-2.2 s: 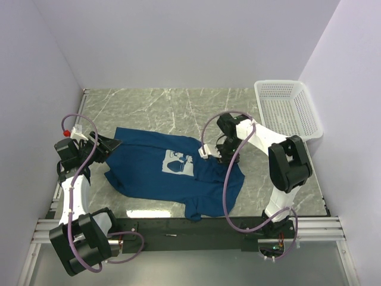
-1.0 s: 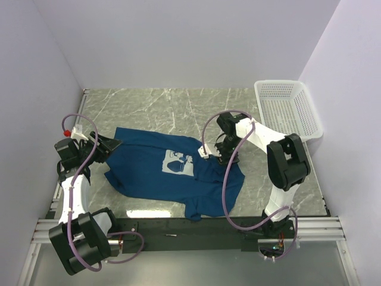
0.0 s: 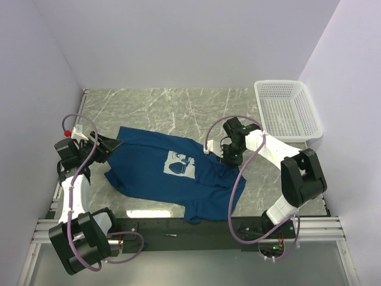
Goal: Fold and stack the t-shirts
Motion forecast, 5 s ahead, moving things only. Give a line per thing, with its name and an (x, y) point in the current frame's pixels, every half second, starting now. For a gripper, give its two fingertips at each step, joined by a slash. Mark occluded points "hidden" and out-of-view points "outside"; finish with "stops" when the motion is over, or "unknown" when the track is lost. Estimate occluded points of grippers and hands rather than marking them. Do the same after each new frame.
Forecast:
blue t-shirt with white print: (176, 172) (176, 172) (176, 172) (176, 172) (176, 172) (176, 172) (176, 171) (179, 170) (182, 167) (184, 167) (185, 166)
robot's right gripper: (230, 166)/(230, 165) (227, 165)/(227, 164) (216, 176)/(218, 170) (220, 181)/(221, 172) (218, 181)/(220, 173) (218, 179)/(219, 177) (229, 160)/(229, 160) (241, 140)/(241, 140) (251, 137)/(251, 137) (253, 136)/(257, 134) (241, 132)/(245, 129)

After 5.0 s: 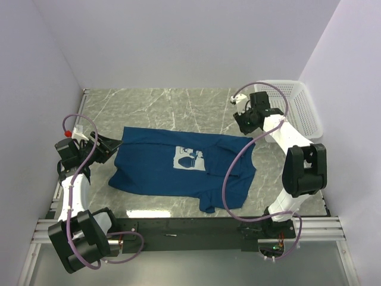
robot's left gripper: (116, 149)/(121, 141) (116, 149)/(121, 141) (116, 149)/(121, 141) (116, 149)/(121, 142) (116, 149)/(121, 142) (116, 149)/(121, 142) (113, 153)/(119, 144) (107, 176)/(113, 165) (111, 185)/(117, 176) (109, 187)/(112, 181) (110, 195)/(116, 186)
robot's right gripper: (241, 131)/(245, 128) (247, 142)/(251, 140) (247, 144)/(251, 142) (249, 142)/(249, 142) (251, 138)/(251, 138) (252, 133)/(254, 133) (232, 134)/(234, 132) (211, 189)/(209, 171) (211, 193)/(209, 179) (212, 191)/(210, 176) (212, 190)/(210, 175)

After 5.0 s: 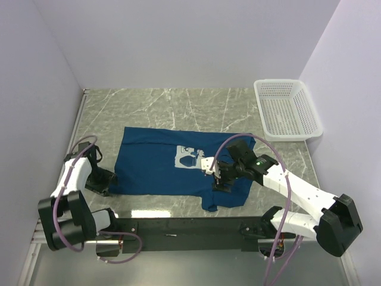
robot's left gripper: (111, 195)/(116, 186) (116, 189)/(116, 189) (121, 180)/(121, 180) (122, 179)/(122, 179) (122, 178)/(122, 178) (124, 177)/(124, 177) (124, 177)/(124, 177) (124, 177)/(124, 177) (124, 177)/(124, 177) (120, 175)/(120, 175) (116, 173)/(116, 173)
robot's right gripper: (212, 190)/(210, 175) (217, 195)/(213, 180) (222, 221)/(214, 210) (211, 211)/(210, 208) (201, 167)/(200, 162) (211, 178)/(209, 158) (209, 189)/(204, 178) (206, 184)/(206, 184) (217, 176)/(217, 176) (228, 175)/(228, 175) (234, 170)/(234, 170)

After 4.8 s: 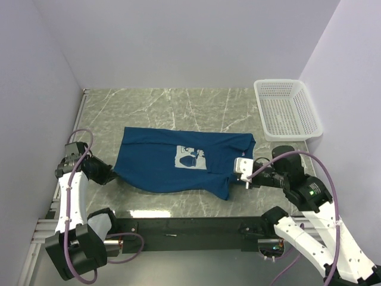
blue t-shirt with white print: (185, 161) (185, 158) (186, 156) stops
robot's left gripper: (118, 174)/(118, 174) (113, 169)/(113, 169) (113, 166)/(113, 166) (113, 162)/(113, 162) (117, 157)/(117, 157) (119, 155)/(119, 155) (121, 154)/(121, 154) (119, 150)/(123, 143) (110, 137)/(118, 128) (115, 150)/(123, 141) (117, 155)/(125, 147)
robot's right gripper: (232, 172)/(232, 172) (238, 167)/(238, 167) (238, 158)/(238, 158) (235, 148)/(235, 148) (234, 145)/(234, 145) (237, 140)/(237, 140) (238, 139)/(238, 139) (236, 137)/(236, 137) (233, 128)/(233, 128) (229, 126)/(229, 126) (224, 126)/(224, 126)

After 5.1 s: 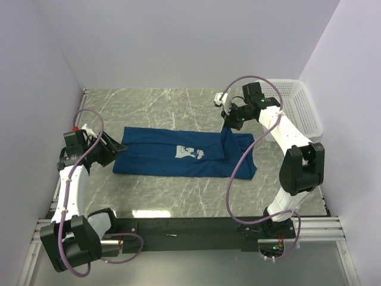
robot's left gripper: (118, 155)/(125, 147) (118, 156)/(126, 148) (119, 157)/(127, 149) (119, 157)/(127, 149) (119, 157)/(127, 149) (120, 157)/(127, 149) (120, 157)/(127, 149) (120, 157)/(128, 149) (120, 157)/(128, 149) (122, 157)/(129, 149) (127, 165)/(133, 157)
robot's right gripper: (224, 126)/(224, 126) (217, 126)/(217, 126) (215, 124)/(215, 124) (215, 122)/(215, 122) (214, 118)/(218, 111) (208, 156)/(214, 149) (206, 153)/(213, 147) (207, 147)/(207, 147) (185, 129)/(195, 123) (213, 141)/(220, 134) (236, 167)/(242, 161)

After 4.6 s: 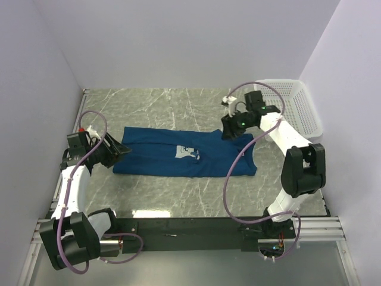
blue t-shirt with white print: (185, 153) (185, 153) (185, 153) (185, 153) (185, 153) (184, 152) (178, 146) (161, 135) (161, 135) (161, 135) (162, 137)
robot's left gripper: (123, 157)/(130, 150) (131, 162)/(137, 155) (183, 129)/(189, 131) (203, 128)/(211, 134) (208, 131)/(214, 136) (211, 137)/(212, 139) (193, 121)/(193, 121) (159, 104)/(168, 102) (90, 104)/(107, 94) (90, 140)/(108, 129) (91, 145)/(109, 134)
robot's right gripper: (221, 139)/(227, 133) (238, 169)/(245, 162) (239, 162)/(246, 155) (244, 160)/(251, 154) (244, 160)/(250, 155) (244, 160)/(251, 155) (244, 160)/(251, 155) (230, 172)/(235, 161) (168, 182)/(162, 163) (146, 172)/(143, 158) (151, 172)/(151, 172)

